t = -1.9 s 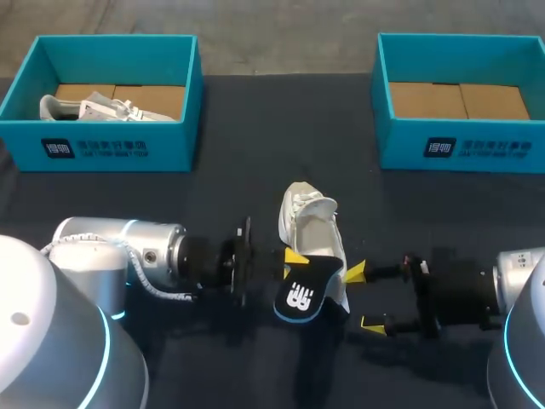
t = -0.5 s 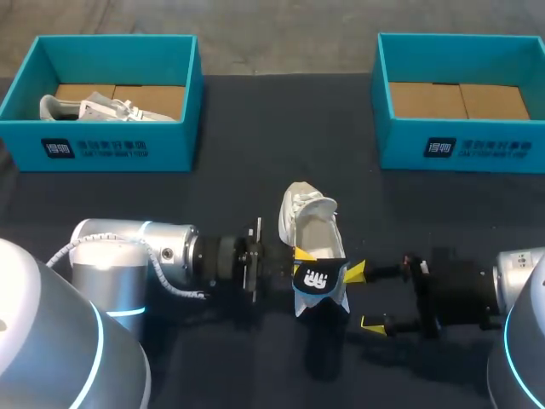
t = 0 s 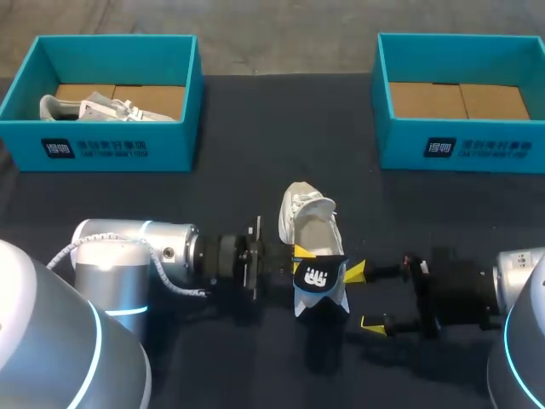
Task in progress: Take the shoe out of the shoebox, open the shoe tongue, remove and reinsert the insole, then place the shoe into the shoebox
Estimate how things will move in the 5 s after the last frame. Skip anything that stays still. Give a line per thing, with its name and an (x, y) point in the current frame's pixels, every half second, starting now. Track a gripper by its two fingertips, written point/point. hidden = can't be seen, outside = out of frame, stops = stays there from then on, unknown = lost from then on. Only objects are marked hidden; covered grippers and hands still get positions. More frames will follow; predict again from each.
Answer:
black insole with blue edge: (319, 268) (319, 266) (321, 264) (322, 262) (322, 261) (323, 260) (323, 260) (324, 261) (323, 260) (323, 257) (323, 254)
robot's left gripper: (315, 258)/(315, 261) (316, 255)/(316, 258) (317, 253)/(317, 256) (318, 253)/(318, 256) (317, 253)/(317, 255) (319, 248)/(318, 260) (319, 246)/(318, 263) (314, 251)/(313, 259) stops
robot's right gripper: (345, 281)/(361, 320) (342, 279)/(357, 317) (335, 277)/(351, 315) stops

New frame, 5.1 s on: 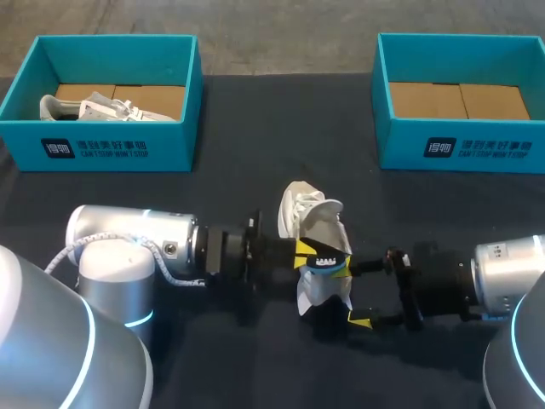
black insole with blue edge: (323, 254) (323, 250) (321, 250) (320, 251) (319, 251) (318, 251) (318, 248) (318, 244) stops
robot's left gripper: (315, 254)/(315, 255) (314, 249)/(314, 251) (318, 251)/(318, 252) (320, 243)/(319, 260) (320, 254)/(320, 257) (319, 258)/(319, 260) (320, 258)/(320, 261) (323, 253)/(323, 256) (323, 253)/(323, 255) (319, 260)/(319, 262) (320, 255)/(319, 257)
robot's right gripper: (331, 276)/(348, 314) (331, 276)/(348, 314) (331, 276)/(348, 314) (331, 276)/(348, 314) (331, 275)/(349, 313) (329, 270)/(352, 307) stops

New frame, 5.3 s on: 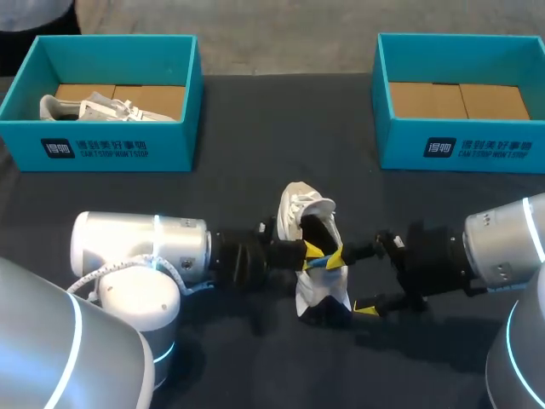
robot's left gripper: (322, 255)/(322, 257) (322, 248)/(321, 261) (315, 262)/(315, 263) (315, 257)/(315, 259) (319, 254)/(319, 255) (320, 248)/(318, 259) (316, 258)/(315, 259) (312, 256)/(311, 257) (315, 254)/(315, 255) (315, 238)/(312, 260) (318, 251)/(314, 268)

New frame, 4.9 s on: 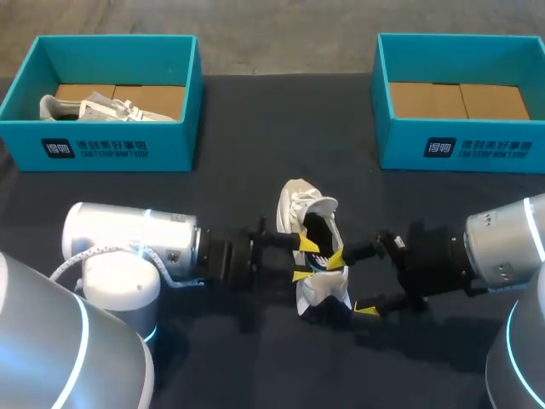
robot's left gripper: (318, 250)/(314, 269) (320, 257)/(319, 258) (312, 251)/(312, 253) (324, 238)/(319, 253) (320, 251)/(318, 257) (315, 251)/(314, 252) (325, 236)/(317, 256) (313, 235)/(302, 258) (307, 238)/(297, 253) (313, 235)/(302, 247) (314, 237)/(314, 237)
robot's right gripper: (329, 268)/(354, 304) (329, 268)/(354, 304) (329, 268)/(354, 304) (329, 268)/(354, 304) (329, 268)/(354, 304) (329, 268)/(354, 304) (329, 268)/(354, 304) (329, 268)/(354, 304) (340, 266)/(366, 300) (382, 262)/(408, 296) (427, 260)/(454, 296)

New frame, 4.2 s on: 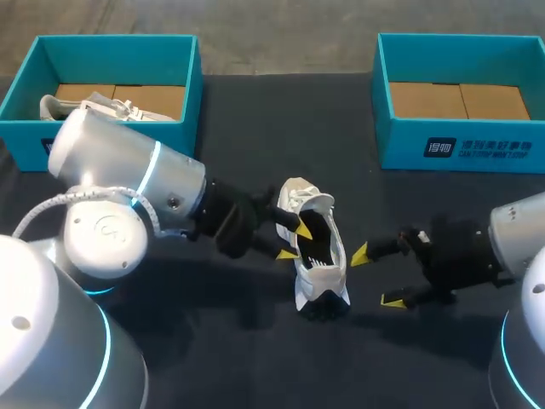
robot's left gripper: (309, 237)/(298, 252) (315, 235)/(306, 244) (313, 236)/(313, 237) (313, 234)/(312, 234) (307, 243)/(306, 243) (305, 259)/(305, 259) (308, 269)/(307, 269) (315, 283)/(314, 283) (324, 265)/(323, 265) (321, 283)/(320, 283) (321, 272)/(320, 273)
robot's right gripper: (353, 264)/(380, 298) (403, 264)/(429, 299) (442, 255)/(469, 292) (456, 253)/(483, 290) stops

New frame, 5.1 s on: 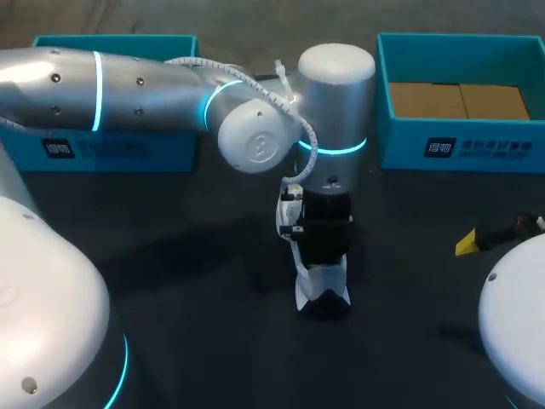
robot's left gripper: (318, 271)/(318, 271) (316, 278)/(315, 278) (323, 255)/(323, 255) (318, 237)/(318, 237) (330, 233)/(306, 237) (333, 231)/(294, 237) (336, 224)/(293, 233) (331, 225)/(289, 235) (334, 212)/(291, 223) (334, 194)/(290, 204) (327, 175)/(283, 186)

